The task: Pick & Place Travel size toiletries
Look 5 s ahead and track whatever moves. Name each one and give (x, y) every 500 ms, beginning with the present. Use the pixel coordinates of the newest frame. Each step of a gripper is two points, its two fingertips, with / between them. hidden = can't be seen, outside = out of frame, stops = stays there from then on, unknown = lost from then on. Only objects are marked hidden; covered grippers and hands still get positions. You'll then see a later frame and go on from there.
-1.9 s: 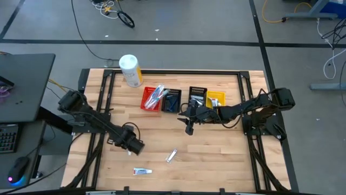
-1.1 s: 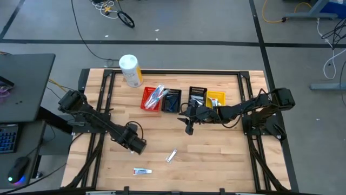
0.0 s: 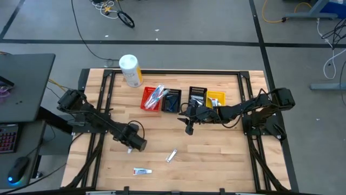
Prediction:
small white toothpaste tube: (132, 145) (148, 136) (164, 127) (164, 122) (167, 119) (169, 116) (171, 116) (183, 115) (211, 111) (212, 108) (214, 105)
robot's left gripper: (132, 142)/(136, 144) (148, 137)/(151, 139) (166, 125)/(168, 128) (165, 119)/(167, 122) (168, 115)/(170, 118) (170, 113)/(172, 117) (170, 114)/(173, 118) (170, 116)/(173, 122) (171, 118)/(173, 124) (171, 119)/(174, 125) (172, 123)/(174, 129)
robot's right gripper: (178, 119)/(179, 114) (178, 125)/(178, 121) (177, 119)/(178, 116) (173, 116)/(174, 113) (172, 115)/(174, 112) (172, 114)/(173, 112) (173, 113)/(174, 112) (183, 113)/(183, 113) (216, 104)/(216, 103) (220, 99)/(221, 98) (217, 99)/(219, 96)

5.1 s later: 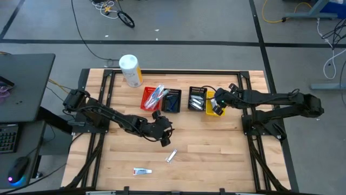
robot's left gripper: (172, 123)/(175, 129) (172, 124)/(175, 129) (172, 124)/(175, 130) (173, 125)/(175, 130) (173, 125)/(175, 130) (173, 125)/(175, 130) (173, 124)/(175, 130) (174, 131)/(175, 137) (170, 143)/(172, 149) (169, 146)/(171, 152) (172, 152)/(173, 158)
robot's right gripper: (217, 99)/(219, 96) (208, 95)/(210, 92) (201, 101)/(203, 98) (197, 123)/(196, 120) (182, 126)/(182, 122) (182, 133)/(181, 127) (178, 133)/(178, 127) (183, 146)/(180, 140) (184, 148)/(181, 142) stops

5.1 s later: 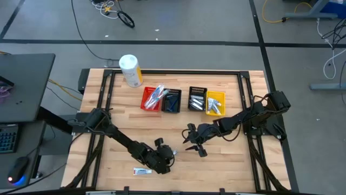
silver nail clipper: (171, 156) (174, 153) (176, 151) (177, 150) (178, 148) (180, 148) hidden hidden (199, 100) stops
robot's left gripper: (171, 151)/(173, 157) (173, 151)/(173, 153) (176, 149)/(176, 151) (178, 147)/(179, 149) (178, 146)/(179, 149) (178, 144)/(180, 150) (179, 136)/(181, 142) (179, 136)/(181, 142) (179, 136)/(181, 142) (180, 139)/(182, 145) (172, 153)/(172, 160)
robot's right gripper: (186, 150)/(183, 143) (183, 154)/(181, 147) (181, 152)/(179, 146) (181, 148)/(180, 144) (181, 148)/(180, 145) (183, 149)/(182, 146) (195, 126)/(195, 124) (201, 100)/(202, 98) (199, 99)/(201, 96) (187, 125)/(186, 121) (191, 145)/(189, 140)

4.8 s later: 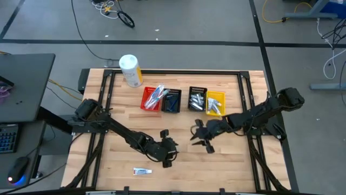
robot's left gripper: (178, 145)/(179, 152) (160, 163)/(160, 170) (148, 167)/(148, 173) (137, 170)/(137, 176) (139, 171)/(137, 177) (138, 171)/(137, 178) (136, 169)/(134, 176) (138, 169)/(136, 176) (138, 168)/(136, 175) (137, 169)/(136, 174) (154, 164)/(153, 167)

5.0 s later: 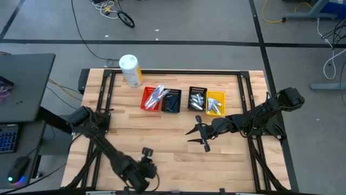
white and blue toothpaste tube: hidden (185, 142) (189, 135) (190, 130) (190, 127) (191, 121) (206, 107) hidden hidden hidden (220, 102)
robot's left gripper: (154, 164)/(153, 167) (189, 140)/(189, 144) (193, 131)/(194, 134) (193, 124)/(194, 127) (192, 123)/(193, 127) (192, 120)/(194, 125) (190, 123)/(192, 128) (190, 123)/(192, 127) (190, 122)/(192, 127) (189, 121)/(191, 126) (170, 116)/(170, 116)
robot's right gripper: (188, 141)/(186, 135) (187, 141)/(185, 134) (186, 139)/(184, 132) (182, 133)/(182, 128) (182, 131)/(182, 127) (183, 125)/(184, 121) (202, 103)/(204, 101) (210, 100)/(212, 98) (210, 101)/(213, 98) (205, 112)/(208, 109) (192, 124)/(192, 121)

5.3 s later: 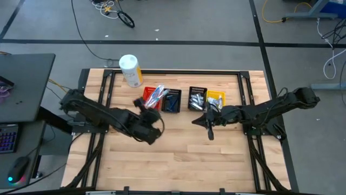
robot's left gripper: (159, 111)/(159, 111) (134, 99)/(134, 99) (139, 118)/(139, 118) (138, 118)/(138, 118) (133, 116)/(133, 117) stops
robot's right gripper: (192, 123)/(192, 122) (211, 121)/(211, 121) (223, 126)/(223, 126) (230, 124)/(230, 124) (226, 126)/(226, 126) (222, 132)/(222, 132) stops

